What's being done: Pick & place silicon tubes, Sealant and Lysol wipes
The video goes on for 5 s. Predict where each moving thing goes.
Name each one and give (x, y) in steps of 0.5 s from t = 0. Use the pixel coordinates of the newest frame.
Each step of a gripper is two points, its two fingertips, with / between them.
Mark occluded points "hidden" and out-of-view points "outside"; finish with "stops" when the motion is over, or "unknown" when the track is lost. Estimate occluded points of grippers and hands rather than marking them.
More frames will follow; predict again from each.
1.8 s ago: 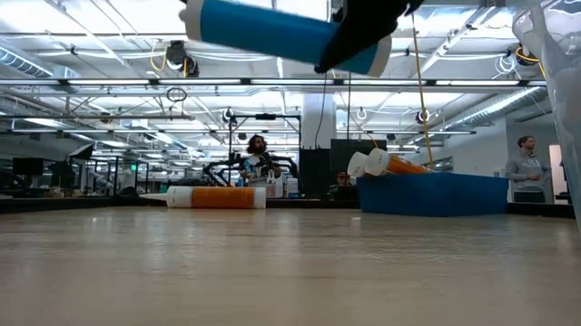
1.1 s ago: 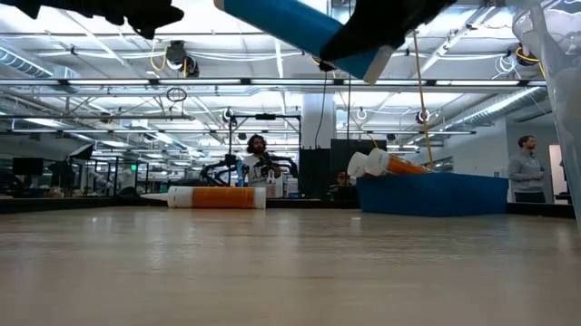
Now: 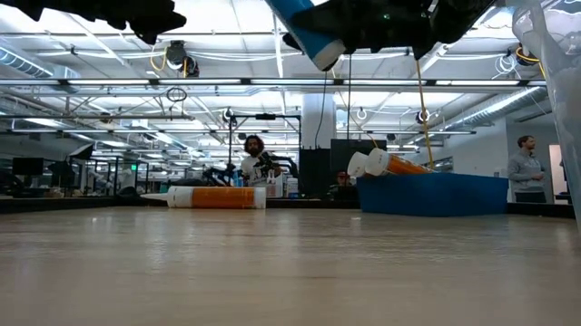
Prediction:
blue sealant tube: (304, 23) hidden hidden hidden (477, 18) (540, 34) hidden hidden hidden hidden hidden
robot's right gripper: (299, 22)/(294, 37) outside outside/(297, 15) outside outside outside outside outside outside outside/(366, 36) (308, 41)/(308, 65)

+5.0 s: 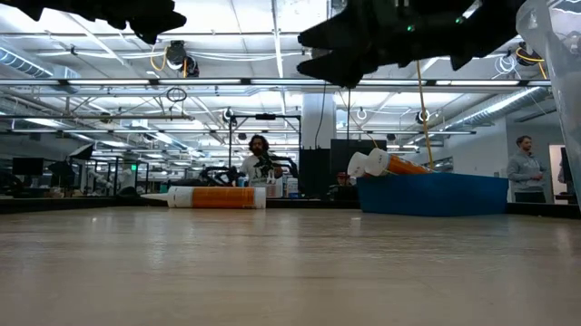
orange and white silicone tube: (212, 197) (212, 197) (212, 197) (212, 197) (212, 197) (208, 197) (200, 197) (190, 197) (187, 198) (183, 198) (174, 198)
robot's left gripper: (189, 21)/(178, 8) (191, 10)/outside (223, 73)/(218, 66) (208, 136)/(218, 140) (207, 177)/(220, 184) (204, 185)/(210, 187) (221, 154)/(219, 162) (207, 169)/(205, 168) (192, 193)/(182, 192) (191, 209)/(185, 212) (186, 224)/(182, 230)
robot's right gripper: (308, 43)/(307, 67) (308, 68)/(308, 86) (312, 87)/(310, 100) (313, 84)/(310, 98) (312, 83)/(311, 99) stops

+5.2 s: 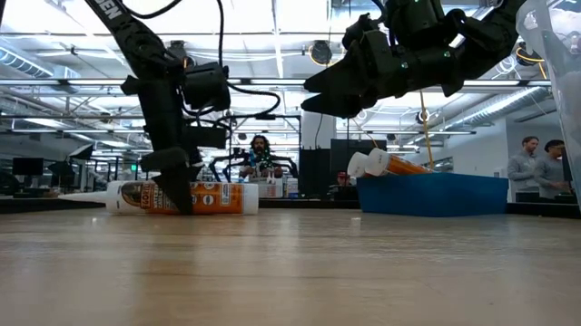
orange and white silicone tube: (175, 198) (175, 167) (201, 140) (207, 129) (206, 128) (216, 126) (276, 118) (391, 115) (439, 145) (453, 162) (457, 163)
orange and white silicone tube: (410, 171) (410, 171) (410, 171) (410, 171) (410, 171) (410, 171) (410, 171) (410, 171) (411, 171) (413, 171) (455, 163)
robot's left gripper: (191, 219)/(186, 224) (196, 177)/(190, 186) (217, 151)/(209, 159) (225, 141)/(215, 149) (227, 142)/(215, 148) (231, 140)/(222, 146) (246, 79)/(227, 70) (229, 39)/(215, 29) (227, 42)/(214, 33) stops
robot's right gripper: (313, 86)/(312, 103) (308, 85)/(311, 99) (291, 96)/(295, 101) (270, 135)/(273, 134) (267, 144)/(267, 141) (269, 146)/(269, 144) (317, 122)/(317, 118) (415, 108)/(418, 99) (466, 137)/(467, 128) (487, 157)/(486, 147) (485, 169)/(477, 158)

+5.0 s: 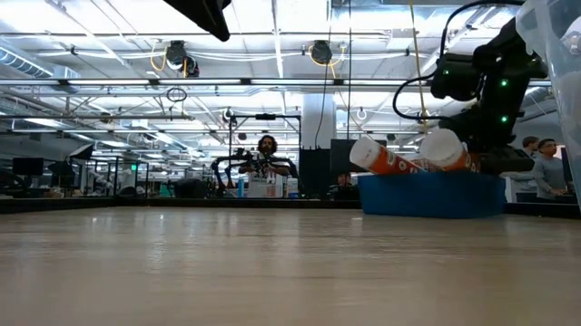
orange and white silicone tube: (457, 163) (425, 145) (417, 147) (413, 151) (416, 158) (420, 164) (420, 166) (421, 168) stops
orange and white silicone tube: (396, 168) (395, 173) (394, 173) (394, 173) (393, 173) (390, 173) (389, 173) (388, 173) stops
robot's left gripper: (228, 42)/(214, 33) (228, 42)/(215, 34) (230, 48)/(219, 41) (231, 50)/(220, 43) (231, 50)/(220, 43) (231, 31)/(218, 21) (200, 44)/(191, 35) (160, 50)/(151, 41) (156, 79)/(148, 70) (158, 93)/(152, 87) (160, 106)/(154, 100)
robot's right gripper: (485, 169)/(477, 158) (460, 149)/(458, 138) (447, 134)/(437, 128) (452, 162)/(440, 156) (450, 153)/(441, 145) (416, 80)/(428, 85) (425, 10)/(415, 40) (431, 21)/(421, 46) (451, 19)/(437, 48) (455, 31)/(440, 58) (451, 47)/(438, 73)

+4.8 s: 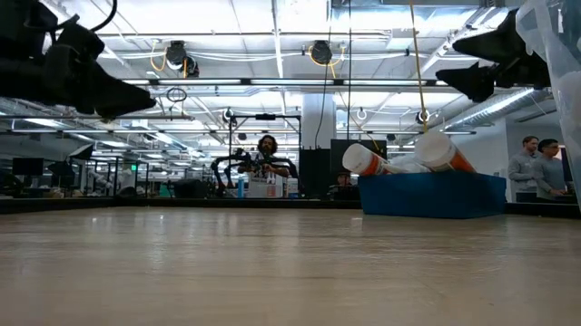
robot's right gripper: (454, 35)/(439, 62) (450, 56)/(436, 79) (437, 77)/(439, 94) (437, 111)/(448, 122) stops

